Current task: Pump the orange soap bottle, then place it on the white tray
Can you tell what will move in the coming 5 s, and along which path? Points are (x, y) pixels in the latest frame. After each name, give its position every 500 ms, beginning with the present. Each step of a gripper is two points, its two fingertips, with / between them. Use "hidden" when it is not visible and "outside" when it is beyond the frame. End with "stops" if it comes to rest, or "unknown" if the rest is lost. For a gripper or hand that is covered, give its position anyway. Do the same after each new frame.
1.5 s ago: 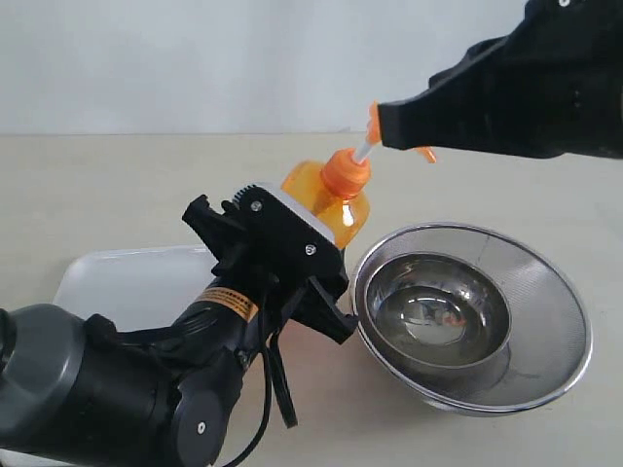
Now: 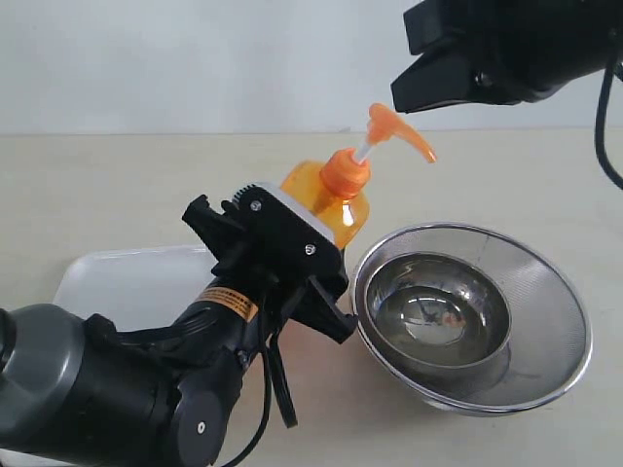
orange soap pump bottle: (301, 245) (300, 246) (298, 248) (300, 248) (304, 247) (310, 249) (314, 249) (307, 245) (307, 243) stops
robot's left gripper: (282, 198)/(337, 242) (283, 198)/(338, 242) (283, 197)/(336, 242) (289, 198)/(344, 242) (295, 198)/(349, 242) (295, 198)/(349, 242) (318, 203)/(371, 252) (286, 197)/(344, 237) stops
robot's right gripper: (397, 91)/(397, 91) (391, 107)/(391, 107) (386, 126)/(386, 126) (386, 126)/(386, 126) (375, 133)/(375, 133) (375, 127)/(375, 127) (402, 88)/(402, 88) (405, 68)/(405, 68) (401, 102)/(401, 102) (386, 90)/(386, 90) (368, 101)/(368, 101)

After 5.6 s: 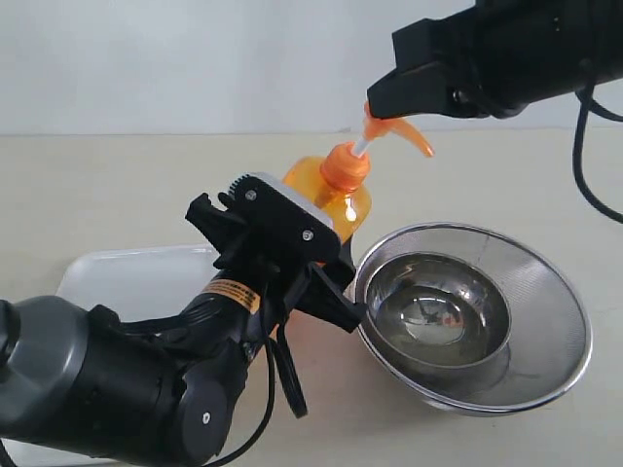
orange soap pump bottle: (306, 240) (304, 242) (306, 241) (311, 237) (305, 218) (284, 181) (202, 203) (121, 225) (91, 241) (95, 252) (94, 258)
robot's left gripper: (288, 195)/(345, 234) (287, 193)/(343, 234) (287, 194)/(343, 234) (291, 192)/(349, 231) (286, 186)/(347, 220) (268, 142)/(338, 165) (183, 135)/(260, 149) (79, 175)/(161, 178) (45, 210)/(122, 205) (64, 224)/(138, 219) (59, 229)/(134, 223)
robot's right gripper: (369, 115)/(369, 115) (375, 127)/(375, 127) (380, 120)/(380, 120) (466, 22)/(466, 22) (575, 101)/(575, 101) outside outside outside outside stops

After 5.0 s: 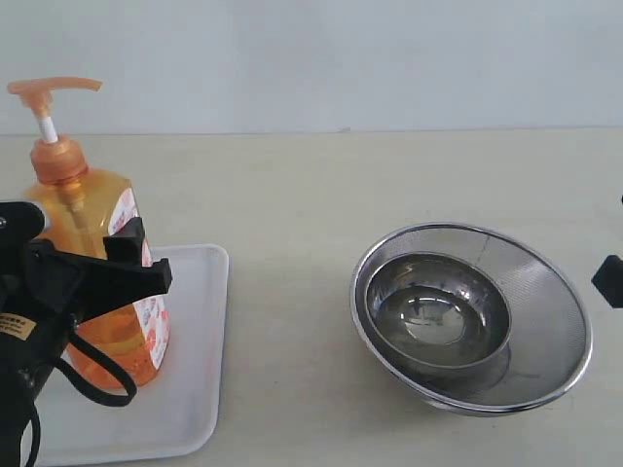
orange soap pump bottle: (94, 258) (98, 260) (101, 261) (101, 260) (99, 260) (101, 261) (100, 261) (100, 261) (111, 269) (104, 264) (103, 264)
robot's left gripper: (59, 229)/(134, 223) (48, 215)/(142, 207) (46, 212)/(143, 207) (46, 212)/(143, 207) (42, 214)/(139, 208) (53, 215)/(151, 213) (43, 202)/(144, 202) (38, 225)/(137, 226) (47, 245)/(145, 250) (10, 249)/(112, 249) (16, 249)/(112, 248)

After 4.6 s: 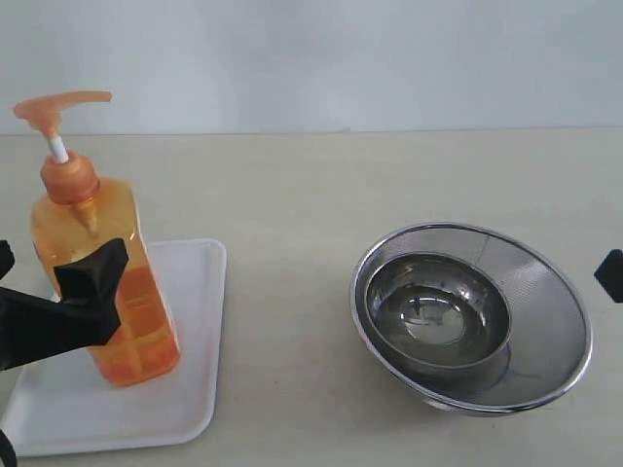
robot's left gripper: (10, 248)/(111, 247) (16, 246)/(109, 246) (37, 263)/(42, 264) (53, 281)/(57, 282) (60, 285)/(64, 286) outside outside outside outside stops

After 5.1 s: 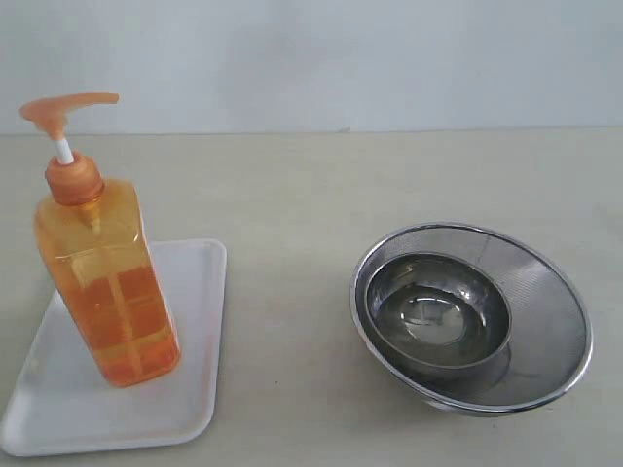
robot's left gripper: outside outside outside outside outside outside outside outside outside (24, 308)/(28, 308) (27, 313)/(31, 314)

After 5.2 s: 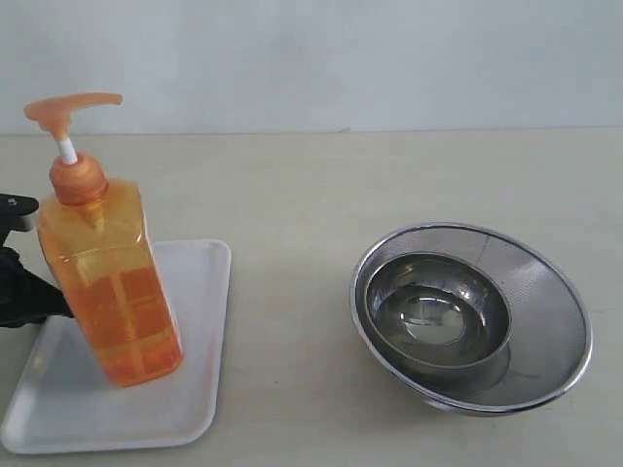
robot's left gripper: (44, 309)/(48, 309) (51, 305)/(55, 305) (57, 294)/(61, 295) outside outside outside outside/(44, 194) outside/(67, 208) (36, 165)/(103, 186) (62, 159)/(121, 177) (87, 173)/(137, 187)

